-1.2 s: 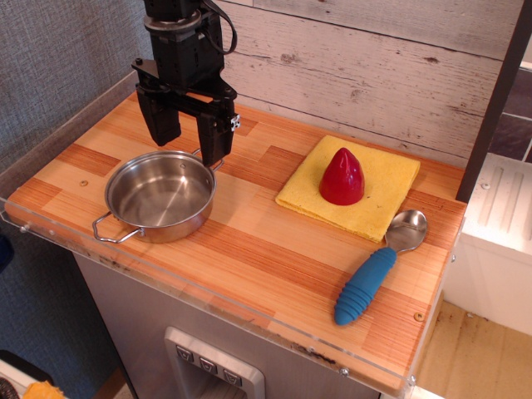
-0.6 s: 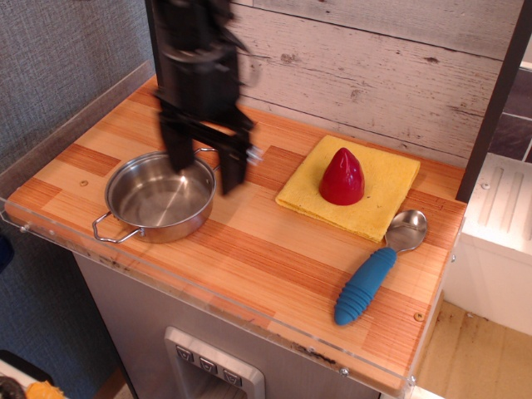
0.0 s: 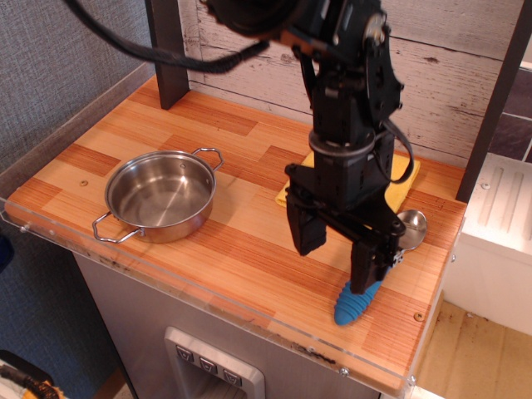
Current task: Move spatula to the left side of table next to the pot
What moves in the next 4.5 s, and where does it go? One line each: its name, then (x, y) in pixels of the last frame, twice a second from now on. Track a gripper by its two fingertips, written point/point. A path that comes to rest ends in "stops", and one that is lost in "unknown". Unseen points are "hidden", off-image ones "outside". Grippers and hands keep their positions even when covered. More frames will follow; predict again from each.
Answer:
metal spoon with blue handle: (381, 265) (381, 265) (384, 266) (340, 233) (266, 177) (196, 134) (147, 143) (97, 152) stops
black robot gripper: (311, 249)/(363, 288) (333, 264)/(381, 304) (349, 275)/(380, 304) (312, 246)/(337, 267) (240, 190)/(265, 205) (172, 146)/(197, 157) (121, 153)/(144, 164) (69, 160)/(91, 171) (68, 163)/(95, 176) (63, 165)/(101, 180)

